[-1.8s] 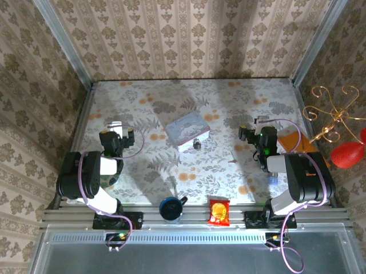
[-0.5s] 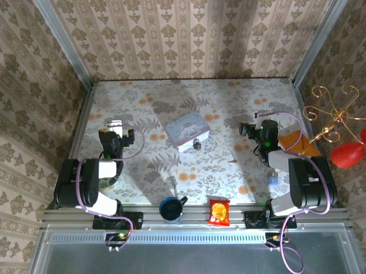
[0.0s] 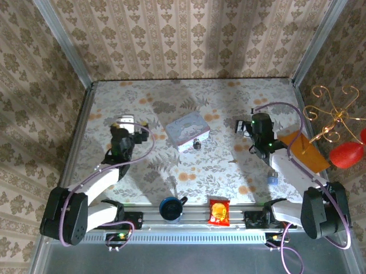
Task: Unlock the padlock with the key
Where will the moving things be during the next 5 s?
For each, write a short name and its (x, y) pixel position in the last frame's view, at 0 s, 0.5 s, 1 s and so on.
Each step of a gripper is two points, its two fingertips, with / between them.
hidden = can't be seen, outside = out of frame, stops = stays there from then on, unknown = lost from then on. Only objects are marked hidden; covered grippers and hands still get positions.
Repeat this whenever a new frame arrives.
robot's left gripper: (122, 123)/(143, 123) (161, 142)/(179, 150) (167, 144)/(185, 151) (162, 142)/(181, 148) (162, 141)/(180, 146) (162, 140)/(180, 145) (159, 138)/(179, 143) (164, 132)/(183, 136) (182, 129)/(194, 138) (197, 133)/(203, 145) (203, 133)/(207, 142)
robot's right gripper: (241, 122)/(262, 123) (237, 143)/(255, 146) (236, 155)/(250, 159) (234, 163)/(243, 164) (234, 162)/(240, 163) (234, 160)/(237, 160) (234, 158)/(234, 158) (232, 151)/(232, 151) (219, 136)/(219, 136) (208, 131)/(209, 131) (205, 130)/(206, 130)

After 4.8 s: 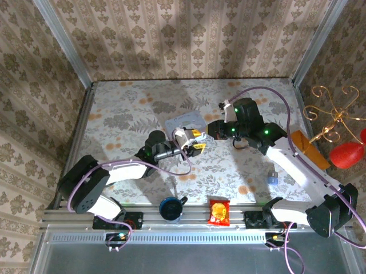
small metal key: hidden hidden (206, 135) (204, 133) (203, 133) (209, 128) (212, 125) stops
robot's left gripper: (201, 135)/(205, 144) (205, 133)/(207, 138) (205, 133)/(206, 134) (201, 131)/(201, 131) (201, 129)/(201, 129) (209, 121)/(209, 121) (210, 122)/(210, 122) (209, 121)/(209, 121) (208, 120)/(208, 120) (208, 119)/(208, 119) (200, 113)/(204, 124)
robot's right gripper: (206, 130)/(207, 130) (205, 129)/(205, 129) (204, 128)/(204, 128) (201, 128)/(208, 128) (204, 128)/(210, 130) (220, 131)/(224, 134) (216, 126)/(220, 128) (212, 126)/(215, 128) stops

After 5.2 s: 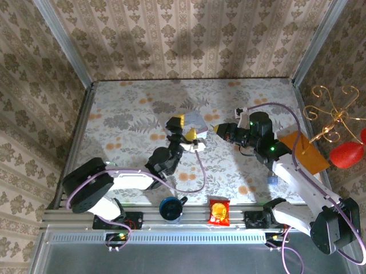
pale blue tin box: (186, 130) (186, 130) (186, 129) (186, 129) (187, 128) (188, 126) (188, 124) (189, 123) (190, 123) (191, 122) (193, 119)
small dark padlock: hidden (194, 144) hidden hidden hidden hidden (195, 140) (195, 140) (196, 139) (198, 139) (203, 136)
small metal key: (213, 127) (213, 131) (218, 133) (222, 136) (225, 138) (225, 138) (225, 138) (225, 140) (226, 141) (222, 146) (217, 144)
robot's left gripper: (183, 116)/(193, 128) (152, 125)/(173, 131) (168, 151)/(186, 153) (183, 150)/(194, 150) (188, 143)/(198, 143) (192, 140)/(198, 140) (194, 141)/(200, 140) (195, 140)/(199, 139) (199, 139)/(200, 139) (200, 139)/(201, 139) (203, 135)/(203, 135)
robot's right gripper: (215, 129)/(215, 129) (215, 132)/(216, 133) (216, 139)/(216, 139) (224, 139)/(224, 139) (226, 139)/(226, 139) (226, 139)/(226, 139) (226, 139)/(226, 139) (226, 139)/(226, 139) (226, 142)/(227, 142) (223, 147)/(224, 147) (219, 145)/(219, 145)

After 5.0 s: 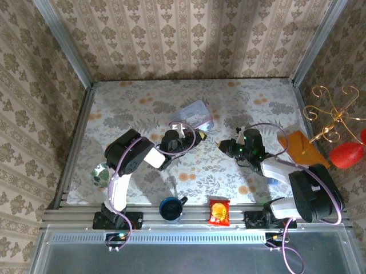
pale blue tin box: (193, 119) (196, 117) (196, 117) (196, 117) (196, 117) (198, 116) (199, 117) (204, 121) (205, 122) (204, 122) (203, 120)
small metal key: (217, 144) (215, 143) (215, 140) (213, 139) (212, 140) (213, 139) (215, 143) (224, 142) (230, 142) stops
robot's left gripper: (203, 135)/(203, 135) (205, 134)/(205, 133) (205, 134)/(205, 133) (205, 134)/(205, 133) (205, 133)/(205, 133) (205, 131)/(205, 130) (204, 133)/(204, 133) (204, 139)/(207, 137) (202, 146)/(216, 144) (195, 144)/(212, 146) (192, 135)/(208, 136)
robot's right gripper: (219, 145)/(219, 145) (216, 144)/(216, 144) (216, 139)/(216, 140) (214, 140)/(214, 140) (214, 142)/(214, 142) (214, 139)/(214, 139) (216, 144)/(216, 144) (225, 142)/(225, 142) (232, 145)/(232, 145) (233, 142)/(233, 142) (233, 142)/(233, 142)

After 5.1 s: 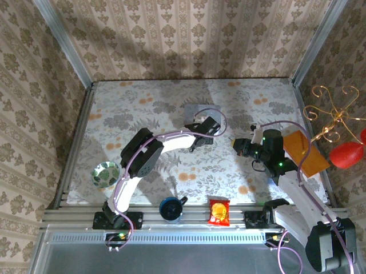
small metal key: (232, 140) (232, 140) (233, 140) (233, 140) (233, 142) (232, 143) (227, 149) (216, 143) (212, 142) (211, 139) (210, 137)
robot's left gripper: (190, 134)/(206, 135) (188, 136)/(202, 137) (191, 135)/(202, 136) (194, 133)/(202, 134) (194, 133)/(202, 134) (199, 134)/(204, 134) (200, 134)/(205, 133) (203, 132)/(208, 129) stops
robot's right gripper: (233, 141)/(233, 142) (234, 141)/(234, 141) (234, 141)/(235, 141) (234, 141)/(235, 141) (235, 143)/(235, 143) (234, 144)/(234, 144) (228, 150)/(228, 150) (217, 144)/(217, 144) (213, 142)/(213, 142) (212, 139)/(213, 139) (212, 138)/(212, 138)

